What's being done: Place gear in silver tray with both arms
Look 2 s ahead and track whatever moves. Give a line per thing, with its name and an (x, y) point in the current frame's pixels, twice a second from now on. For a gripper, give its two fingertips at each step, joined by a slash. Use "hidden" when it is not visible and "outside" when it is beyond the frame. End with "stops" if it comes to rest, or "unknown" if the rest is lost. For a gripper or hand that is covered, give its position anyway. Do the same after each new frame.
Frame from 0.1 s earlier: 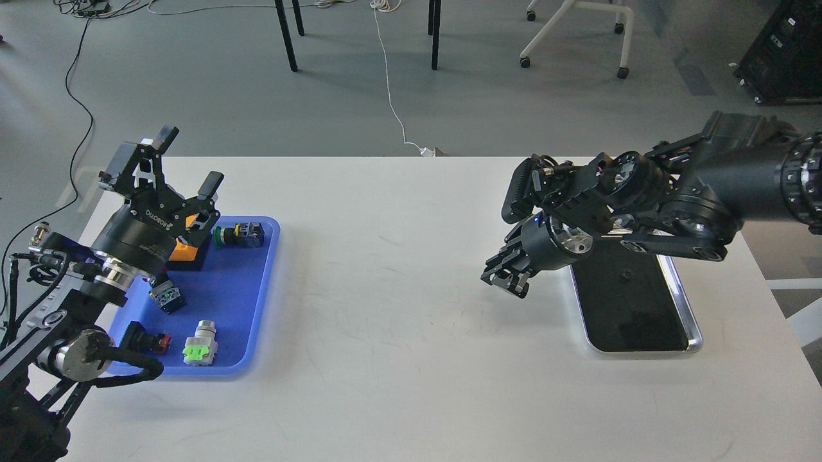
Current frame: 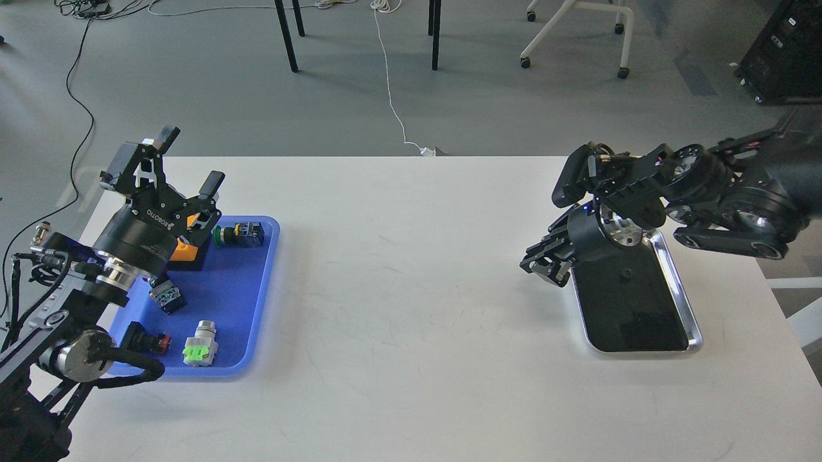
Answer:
small black gear: (537, 271) (588, 289) (639, 308) stops
robot's left gripper: (171, 128)/(217, 170) (189, 132)/(235, 173) (192, 131)/(238, 172) (193, 131)/(239, 172) (214, 143)/(260, 182)
robot's right gripper: (525, 269)/(529, 260) (642, 295)/(648, 288) (644, 312)/(655, 298) (613, 286)/(645, 259) (598, 137)/(609, 171)

